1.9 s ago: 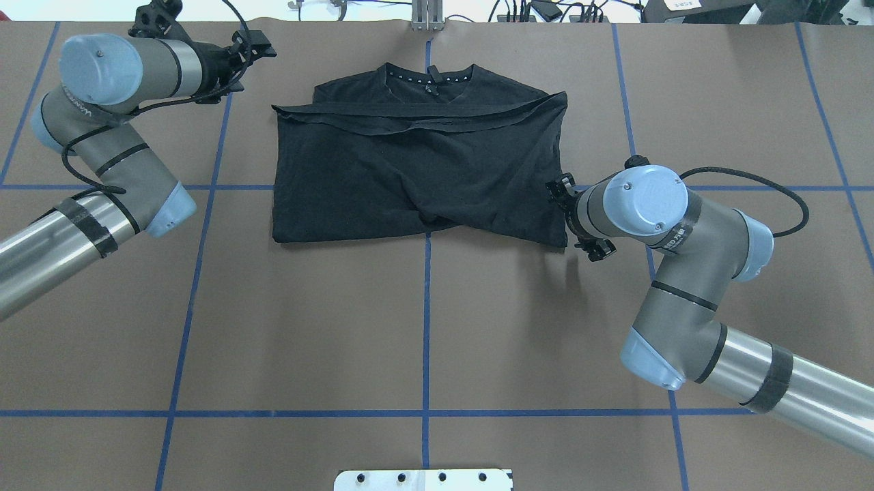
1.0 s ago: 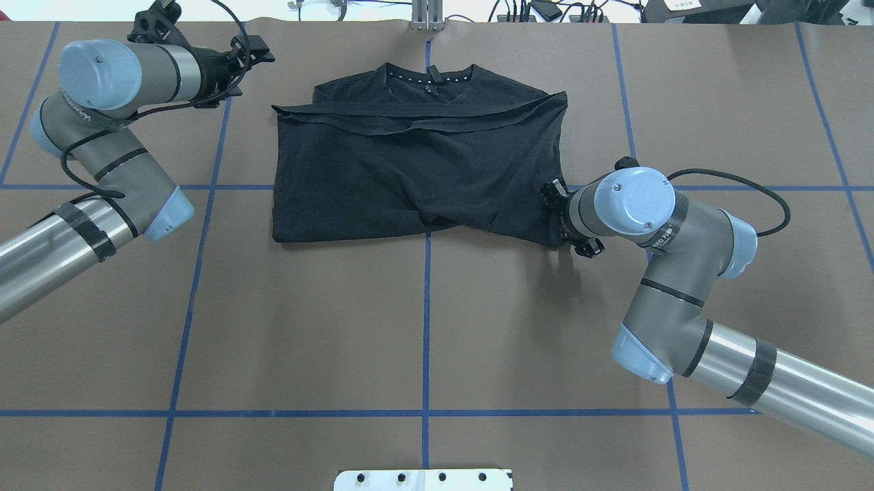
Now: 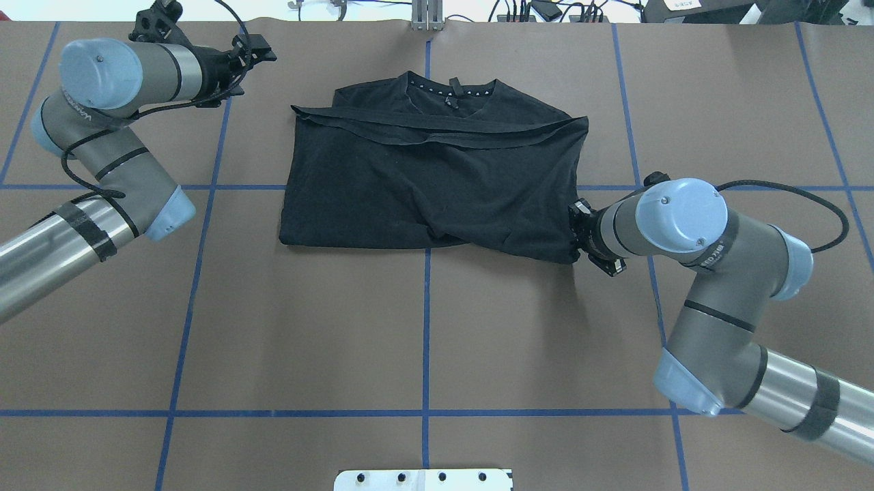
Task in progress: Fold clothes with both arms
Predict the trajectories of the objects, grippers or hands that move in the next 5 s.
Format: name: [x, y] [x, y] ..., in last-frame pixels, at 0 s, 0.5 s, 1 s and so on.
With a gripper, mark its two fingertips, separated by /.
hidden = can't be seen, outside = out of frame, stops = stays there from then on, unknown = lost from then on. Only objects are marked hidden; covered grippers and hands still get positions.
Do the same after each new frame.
black t-shirt: [434, 169] [480, 242] [495, 280] [497, 286] [497, 286] [497, 286] [497, 286] [478, 275] [449, 242] [439, 223] [436, 217]
robot's left gripper: [243, 88]/[273, 57] [255, 87]/[286, 55] [277, 112]/[308, 80] [297, 201]/[336, 172] [307, 260]/[346, 236] [325, 262]/[357, 243] [339, 245]/[342, 243] [322, 205]/[323, 205] [343, 109]/[344, 109] [380, 56]/[385, 55] [341, 61]/[383, 46]
robot's right gripper: [576, 244]/[577, 246] [586, 356]/[587, 357] [564, 477]/outside [537, 380]/[579, 436] [544, 256]/[582, 307] [550, 229]/[588, 277] [554, 225]/[591, 272] [571, 214]/[615, 253] [589, 216]/[638, 250] [589, 216]/[638, 250] [575, 209]/[622, 243]

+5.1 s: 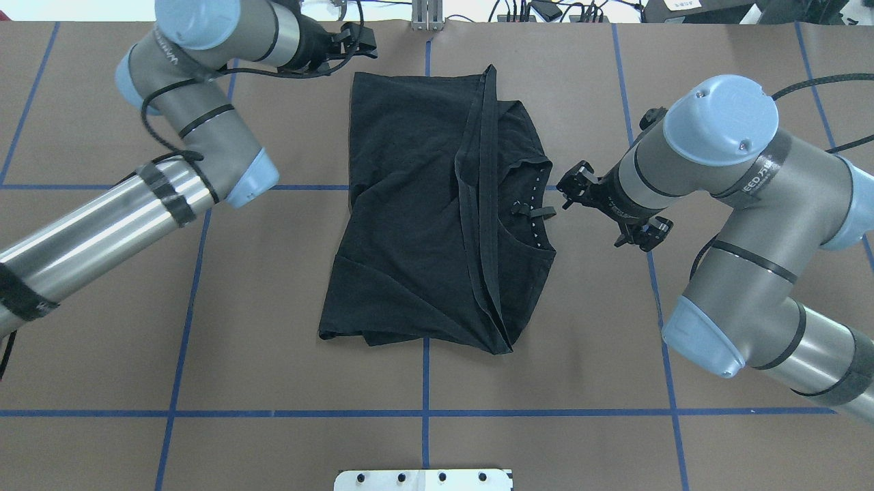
black t-shirt: [436, 217] [436, 217] [436, 217] [436, 217] [436, 217] [436, 217] [440, 222] [455, 239] stops
robot's left gripper: [330, 69]/[373, 54] [267, 111]/[308, 97] [251, 124]/[292, 109] [249, 125]/[290, 111] stops
robot's right gripper: [568, 209]/[616, 242] [507, 257]/[559, 277] [496, 315]/[530, 315] [491, 320]/[522, 314] [477, 312]/[507, 307] [489, 312]/[496, 311] [502, 300]/[503, 300] [552, 344]/[553, 344] [542, 340]/[571, 339] [506, 272]/[559, 271] [476, 222]/[526, 219]

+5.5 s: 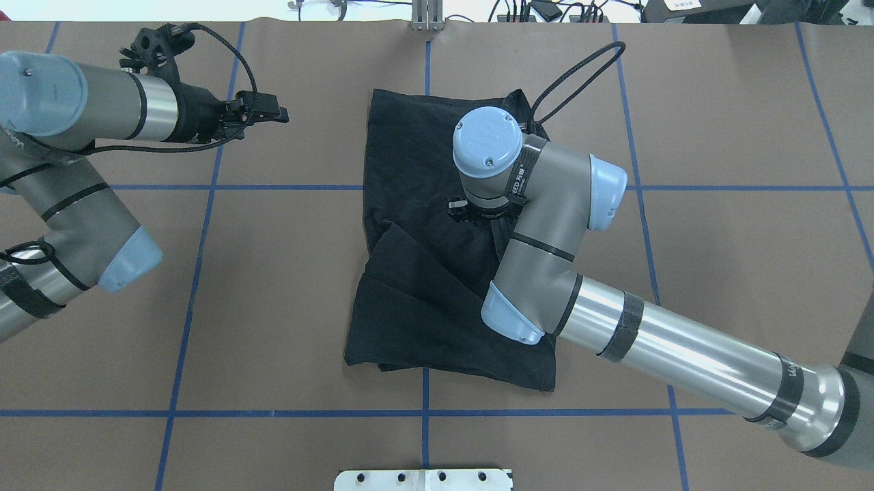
robot's right gripper: [478, 222]/[511, 220] [494, 221]/[499, 220] [507, 204]/[508, 204] [556, 229]/[557, 229] [550, 229]/[569, 228] [528, 221]/[578, 229] [516, 252]/[554, 291] [527, 309]/[557, 356] [526, 332]/[558, 377] [530, 317]/[563, 359] [528, 313]/[560, 353]

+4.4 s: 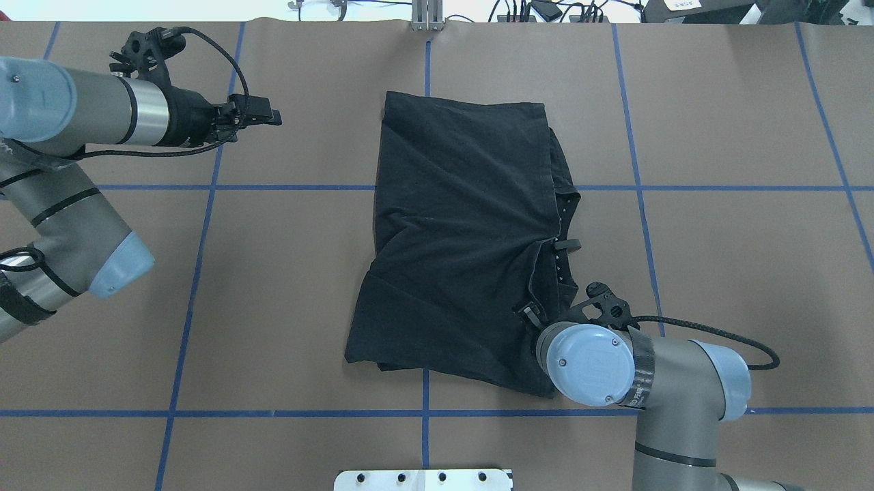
robot's left gripper: [238, 134]/[279, 119] [237, 135]/[278, 120] [232, 138]/[273, 123] [232, 139]/[272, 124] [234, 139]/[275, 122] [245, 138]/[283, 113] [284, 190]/[317, 159] [312, 287]/[345, 257] [325, 342]/[358, 315] [336, 353]/[368, 329] [341, 355]/[369, 334]
robot's right gripper: [529, 321]/[562, 363] [529, 314]/[562, 354] [528, 314]/[552, 344] [528, 316]/[547, 339] [535, 317]/[538, 320] [536, 316]/[537, 318] [539, 318]/[541, 320] stops

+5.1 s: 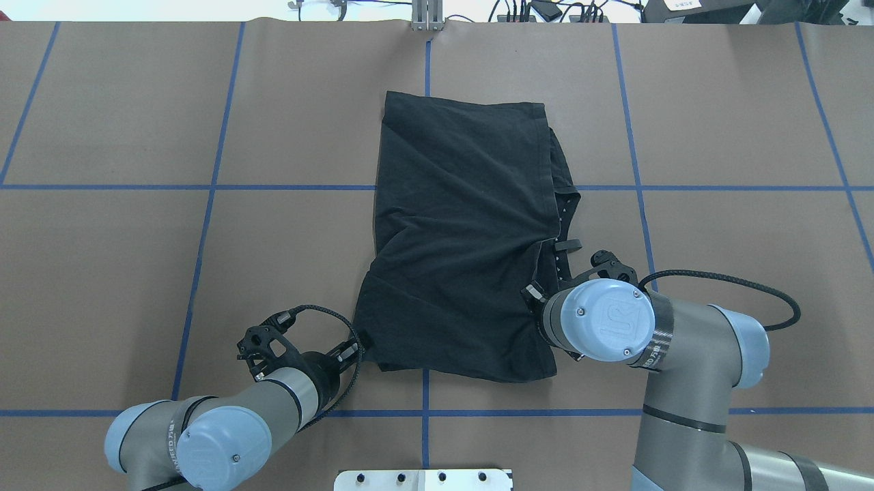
black t-shirt: [464, 243] [464, 243] [466, 244] [466, 263] [472, 267] [467, 214] [464, 196] [462, 188] stops
robot's left gripper: [342, 355]/[369, 335] [351, 352]/[365, 342] [362, 352]/[363, 352] [378, 390]/[379, 389] [390, 371]/[391, 370] [368, 234]/[369, 234] [372, 134]/[373, 133] [336, 90]/[363, 68] [329, 85]/[368, 53] [298, 75]/[338, 41] [208, 68]/[250, 38]
robot's right gripper: [543, 320]/[545, 322] [543, 319]/[545, 322] [541, 319]/[543, 321] [551, 323]/[553, 326] [562, 317]/[564, 319] [554, 225]/[555, 227] [522, 132]/[525, 136] [507, 74]/[533, 97] [476, 99]/[517, 132] [450, 187]/[491, 213] [455, 199]/[457, 200]

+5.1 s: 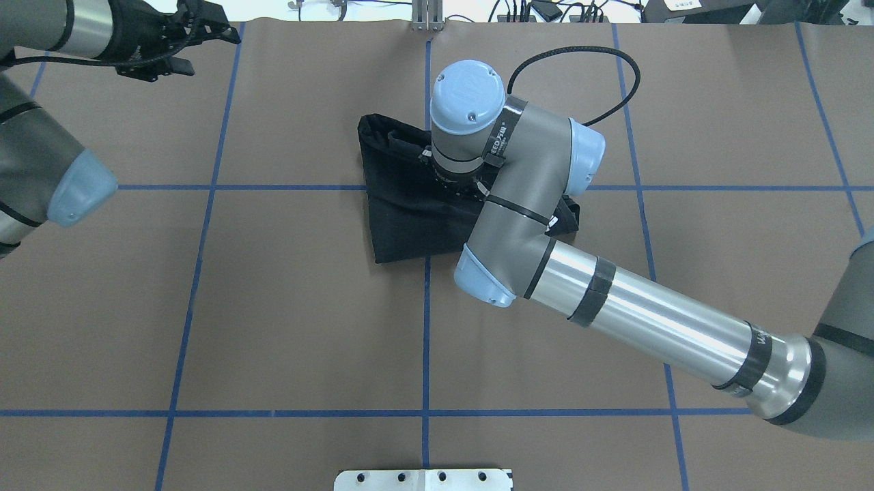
robot's left gripper: [194, 68]/[236, 39] [140, 88]/[184, 65] [122, 100]/[167, 78] [101, 95]/[149, 80] [28, 99]/[81, 113] outside outside outside outside outside outside
robot's right gripper: [454, 194]/[454, 194] [453, 152]/[453, 152] [442, 109]/[442, 109] [467, 84]/[467, 84] [608, 104]/[608, 104] [804, 140]/[805, 140] outside outside stops

